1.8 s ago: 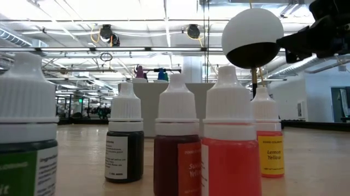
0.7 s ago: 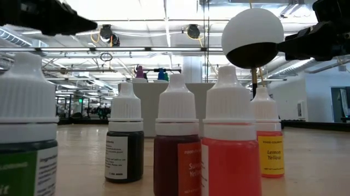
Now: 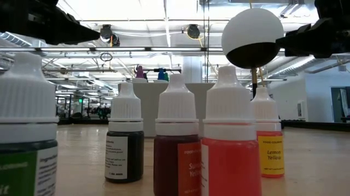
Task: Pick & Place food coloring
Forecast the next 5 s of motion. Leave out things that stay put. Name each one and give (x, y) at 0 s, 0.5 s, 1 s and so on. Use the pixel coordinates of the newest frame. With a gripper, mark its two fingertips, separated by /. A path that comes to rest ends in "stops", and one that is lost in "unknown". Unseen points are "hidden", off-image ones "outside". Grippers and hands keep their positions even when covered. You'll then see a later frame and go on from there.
robot's left gripper: (100, 32)/(99, 32) (98, 31)/(98, 31) (90, 15)/(90, 15) (83, 13)/(83, 13) (83, 14)/(82, 12) (83, 13)/(83, 13) (83, 15)/(81, 12) (83, 16)/(81, 14) (83, 17)/(81, 15) (83, 19)/(81, 17) (83, 20)/(81, 18)
robot's right gripper: (276, 42)/(276, 42) (275, 43)/(275, 43) (274, 46)/(274, 46) (275, 46)/(275, 46) (274, 42)/(274, 42) (269, 30)/(269, 30) (238, 11)/(238, 11) outside (249, 25)/(249, 26) (261, 7)/(233, 39) (275, 72)/(246, 89)

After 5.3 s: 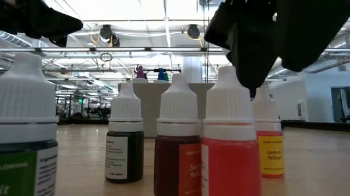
lemon yellow food coloring bottle: (267, 135) (282, 136) (291, 137) (287, 115) (275, 73) (259, 46) (254, 66) (258, 84) (258, 71) (239, 55) (214, 50)
robot's right gripper: (277, 80)/(246, 96) (291, 137)/(256, 138) (301, 137)/(261, 139) (291, 135)/(278, 136) (264, 46)/(254, 53) outside/(242, 7) (253, 77)/(251, 79) (251, 83)/(247, 83) (249, 60)/(243, 60) (248, 59)/(242, 59) (206, 46)/(204, 47)

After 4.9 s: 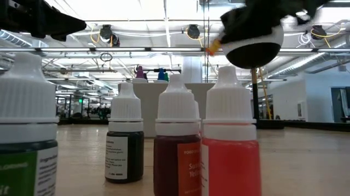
lemon yellow food coloring bottle: (217, 45) (201, 69) hidden hidden hidden hidden hidden hidden hidden hidden hidden
robot's right gripper: (212, 41)/(209, 42) (200, 69)/(198, 69) (201, 100)/(199, 100) (201, 103)/(199, 103) (202, 111)/(200, 110) (202, 115)/(200, 114) (198, 114)/(196, 112) (205, 86)/(203, 86) (249, 15)/(248, 15) (260, 36)/(260, 36) (280, 27)/(280, 27)

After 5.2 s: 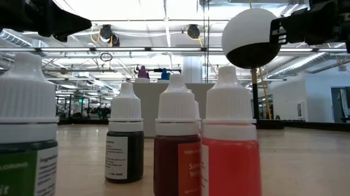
robot's left gripper: (92, 23)/(91, 22) (92, 44)/(91, 43) (100, 18)/(99, 16) (115, 4)/outside outside outside outside outside outside outside outside
robot's right gripper: (282, 20)/(282, 20) (274, 21)/(274, 21) (278, 40)/(278, 40) (277, 40)/(277, 40) (277, 39)/(277, 39) (278, 41)/(278, 41) stops

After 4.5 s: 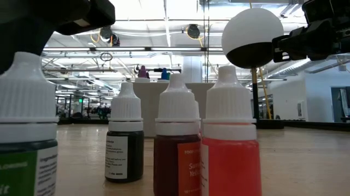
purple food coloring bottle: hidden hidden hidden hidden hidden hidden hidden hidden (141, 25) (171, 31) (201, 37)
robot's left gripper: outside outside outside outside outside (48, 13)/(28, 2) (96, 5)/outside (137, 24)/(134, 20) (148, 35)/(147, 31) (176, 54)/(175, 50) (205, 41)/(205, 37)

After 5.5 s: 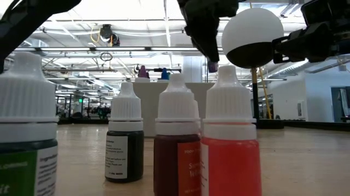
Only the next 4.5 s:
gray storage bin: (176, 111) (176, 111) (176, 111) (176, 111) (176, 111) (176, 111) (176, 111) (179, 111) (183, 111) (184, 111)
robot's left gripper: (218, 64)/(218, 63) (219, 84)/(218, 84) (217, 83)/(217, 84) (215, 98)/(214, 99) (217, 108)/(216, 110) (217, 111)/(216, 112) (214, 117)/(214, 119) (214, 121)/(212, 123) (220, 92)/(218, 96) (170, 33)/(167, 32)
robot's right gripper: (276, 47)/(276, 47) (277, 51)/(277, 51) stops

